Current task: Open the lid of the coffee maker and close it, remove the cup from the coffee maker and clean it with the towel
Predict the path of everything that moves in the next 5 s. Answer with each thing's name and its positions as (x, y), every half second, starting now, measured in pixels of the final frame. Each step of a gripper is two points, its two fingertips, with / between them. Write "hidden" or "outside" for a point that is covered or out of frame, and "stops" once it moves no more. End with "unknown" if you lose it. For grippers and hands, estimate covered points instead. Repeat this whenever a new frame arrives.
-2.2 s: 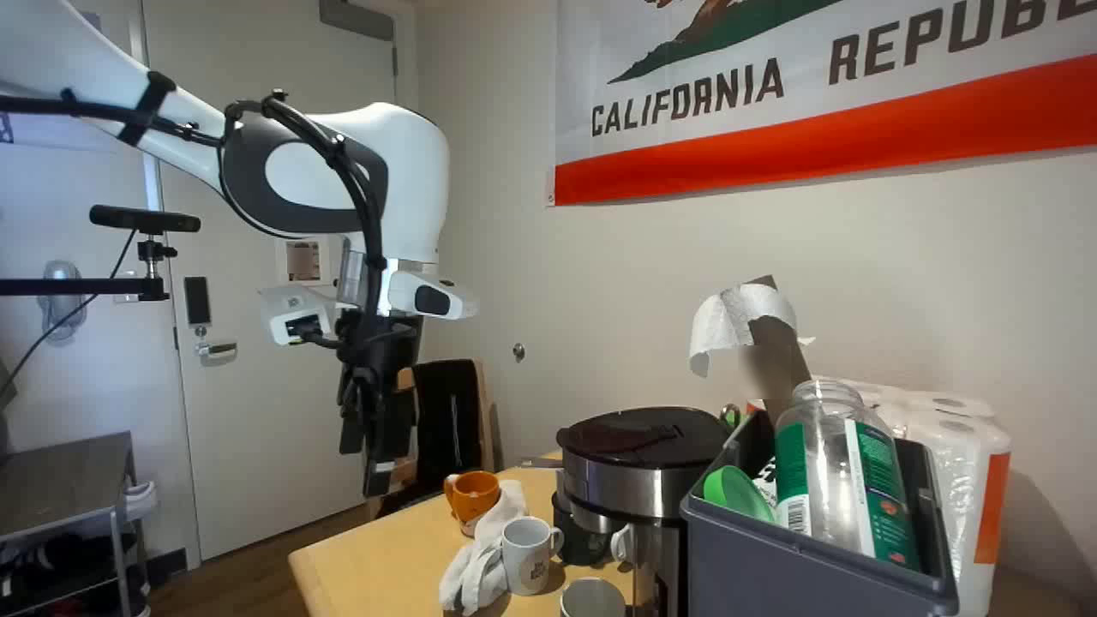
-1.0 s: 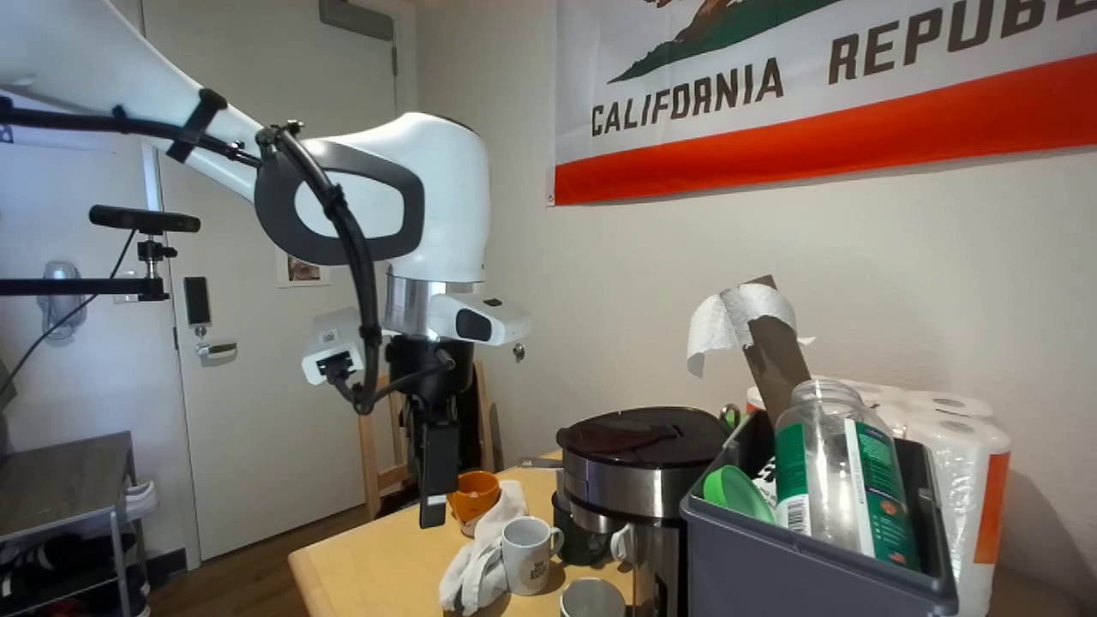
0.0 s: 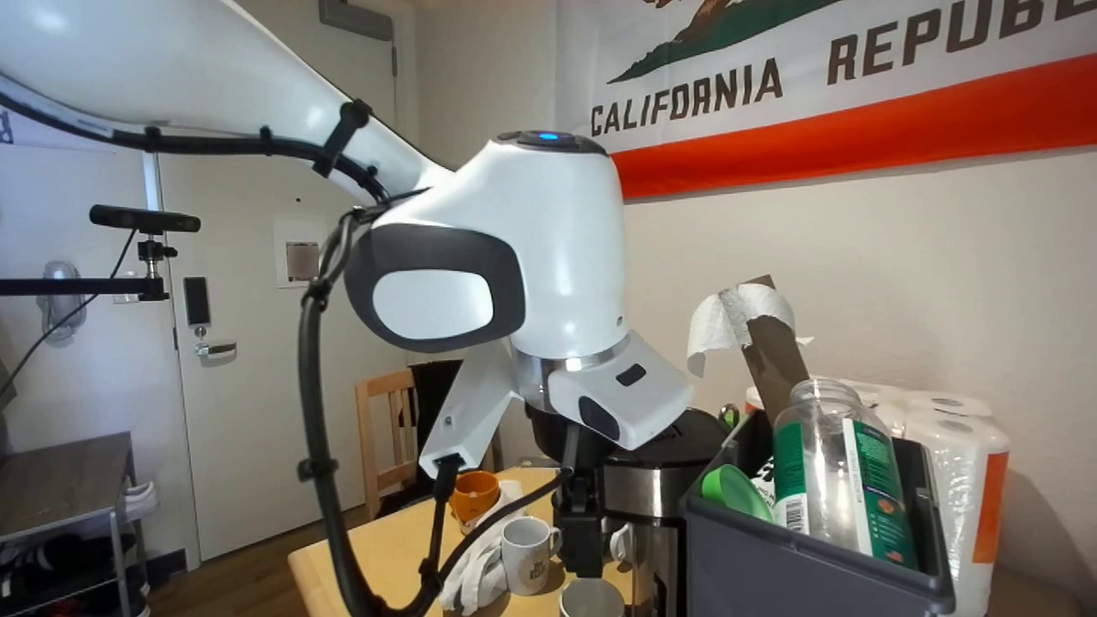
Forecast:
black coffee maker lid: (644, 435) (644, 435) (644, 435) (645, 432) (647, 423) (650, 414) (651, 408) (661, 392) (669, 381) (673, 376) (691, 365)
gripper: (594, 572)/(593, 490) (639, 574)/(646, 486) (649, 571)/(661, 481) (648, 571)/(663, 481) (651, 560)/(665, 471) (661, 523)/(672, 439) (665, 511)/(676, 428) (674, 496)/(688, 412) (678, 474)/(693, 391) (684, 472)/(700, 389) (700, 476)/(716, 391)

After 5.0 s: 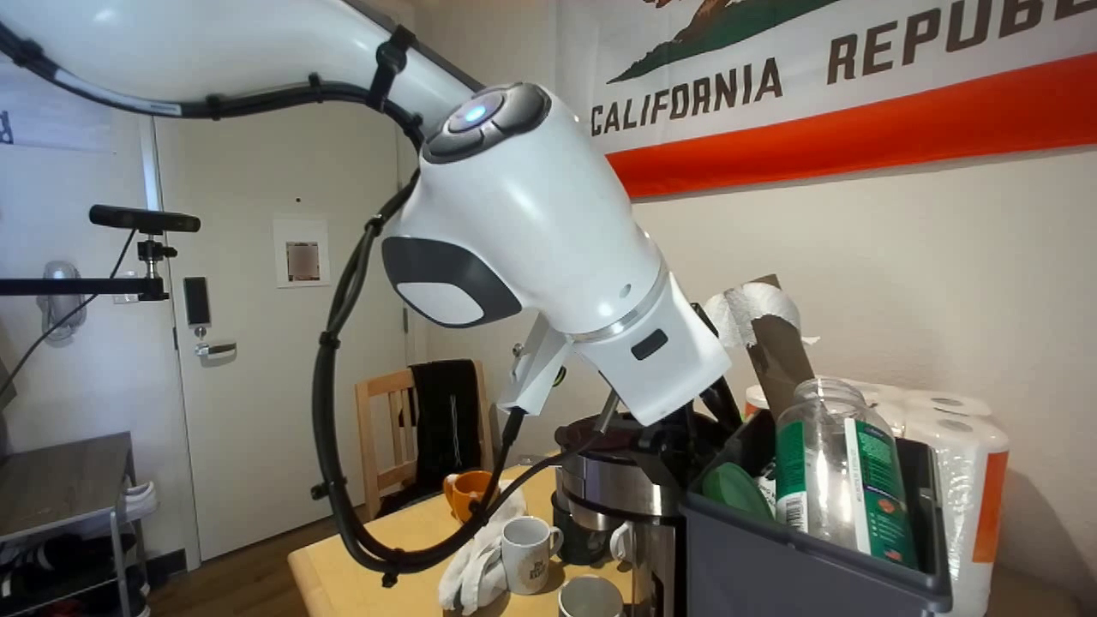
black coffee maker lid: (691, 365) (693, 364) (696, 364) (697, 363) (674, 378) (656, 399) (650, 414) (647, 427) stops
gripper: (700, 476)/(716, 391) (710, 479)/(727, 393) (710, 479)/(728, 393) (703, 481)/(720, 396) (681, 484)/(695, 403) (638, 494)/(650, 418) (584, 495)/(595, 423) (535, 557)/(555, 477) outside/(522, 563) outside/(535, 607) outside

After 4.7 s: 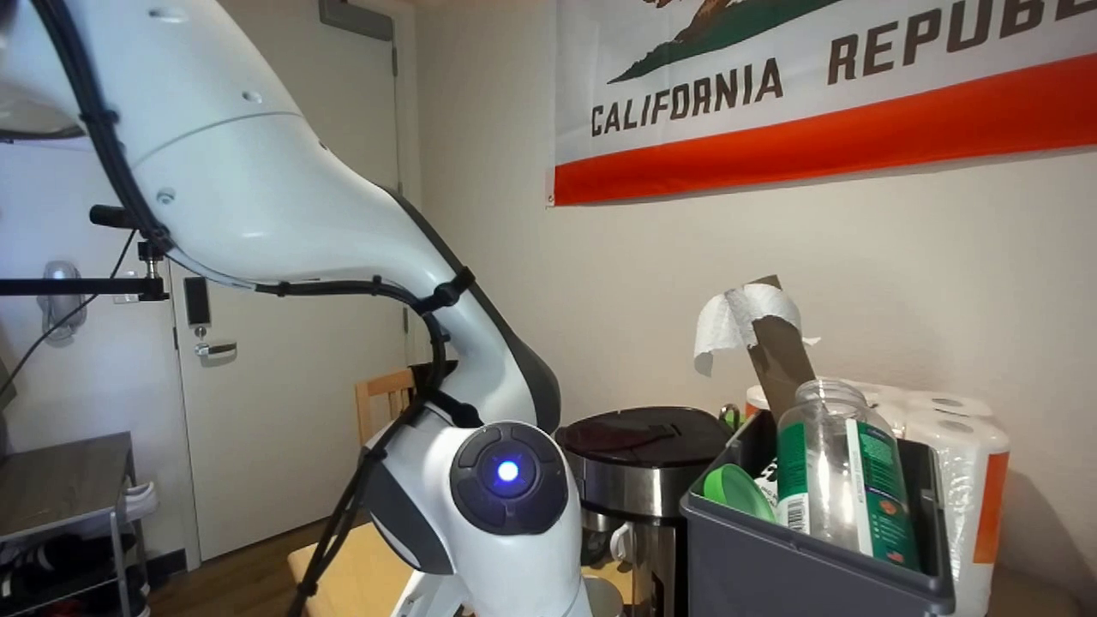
blue patterned mug: (593, 612) (593, 612) (593, 612) (592, 612) (589, 612) (586, 612) hidden (511, 601) (430, 559) (386, 539) (382, 543)
gripper: outside/(548, 615) outside/(577, 615) outside/(588, 611) outside outside outside outside outside (427, 557)/(427, 553) (382, 534)/(382, 531) (388, 538)/(387, 536)

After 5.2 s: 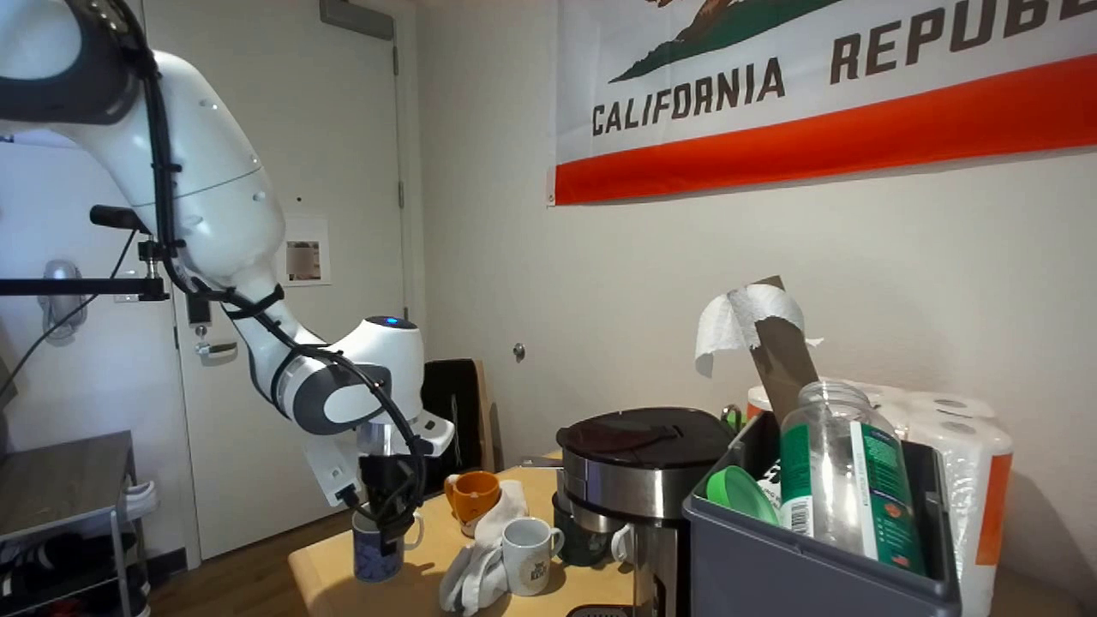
blue patterned mug: (381, 545) (388, 555) (394, 554) (405, 552) (420, 550) stops
gripper: (391, 550)/(389, 548) (405, 556)/(403, 554) (417, 556)/(403, 544) (442, 554)/(417, 527) (468, 548)/(447, 517) (484, 568)/(465, 533) (494, 605)/(477, 565) outside/(476, 597) (487, 615)/(486, 609) outside/(482, 614) (472, 535)/(470, 531)

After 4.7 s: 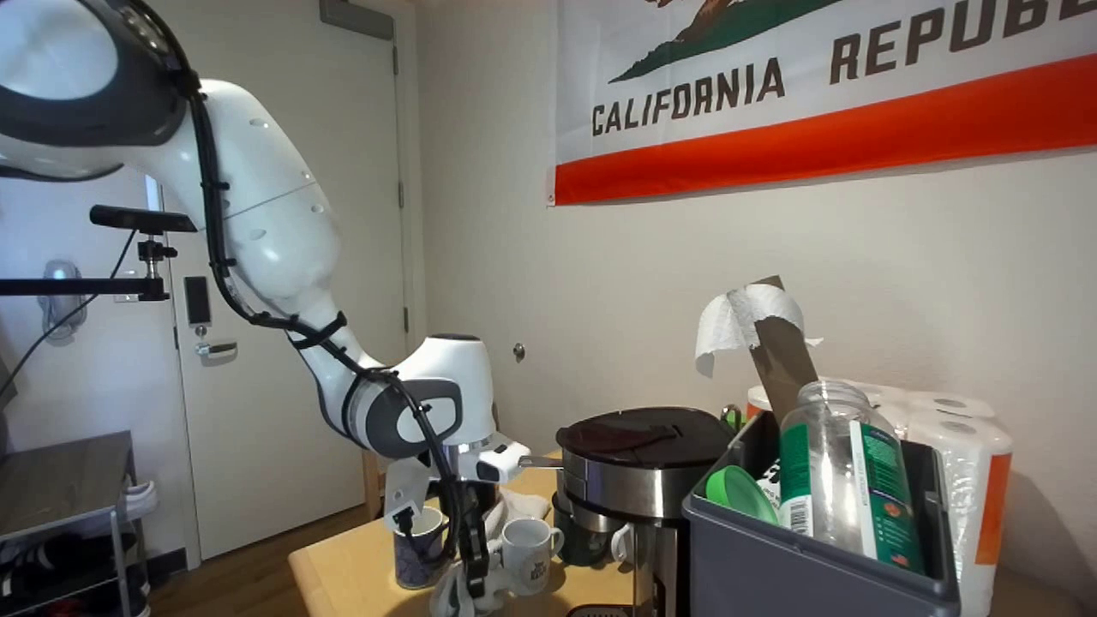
white striped towel: (482, 566) (458, 550) (433, 537) (409, 525) (404, 532) (403, 543) stops
gripper: (479, 595)/(477, 590) (462, 513)/(460, 509) (417, 475)/(415, 470) (400, 471)/(398, 466) (400, 487)/(398, 483) (424, 502)/(421, 498) (422, 519)/(419, 516) (417, 528)/(414, 525) (426, 531)/(423, 529) (432, 528)/(428, 526) (442, 532)/(438, 530)

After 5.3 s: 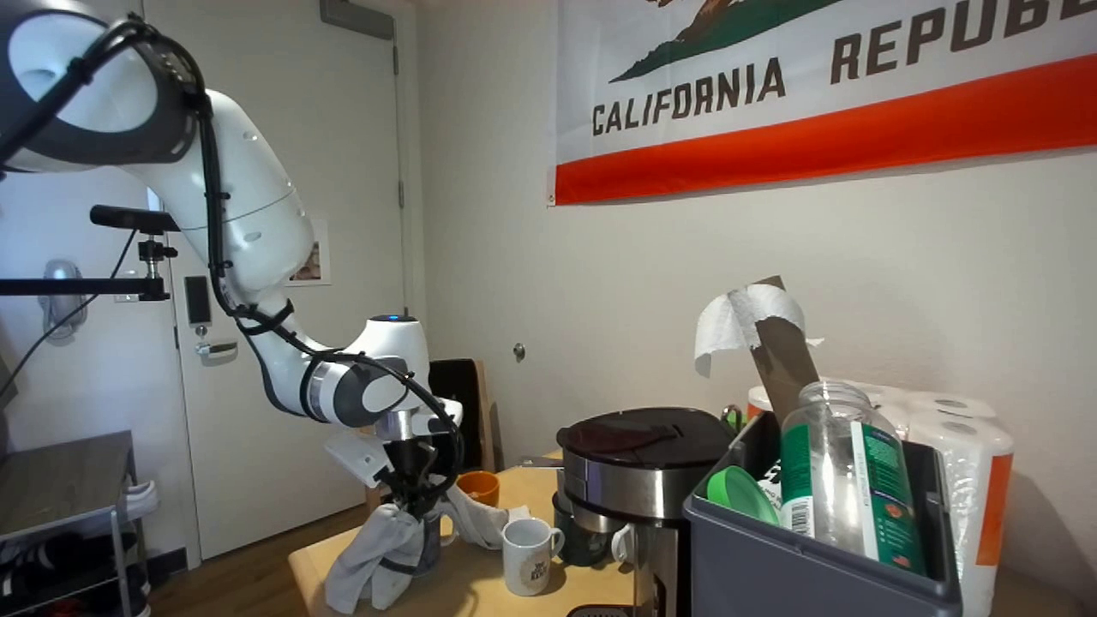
white striped towel: (399, 548) (401, 548) (405, 548) (409, 549) (406, 549) (401, 550) (397, 546) (407, 535) (440, 509) (449, 537) (455, 573)
gripper: (420, 528)/(417, 525) (425, 534)/(422, 532) (426, 531)/(423, 529) (437, 538)/(434, 535) (422, 535)/(420, 533) (429, 540)/(426, 538) (410, 533)/(407, 530) (424, 498)/(421, 495) (453, 457)/(450, 454) (472, 478)/(470, 475) (464, 554)/(462, 550)

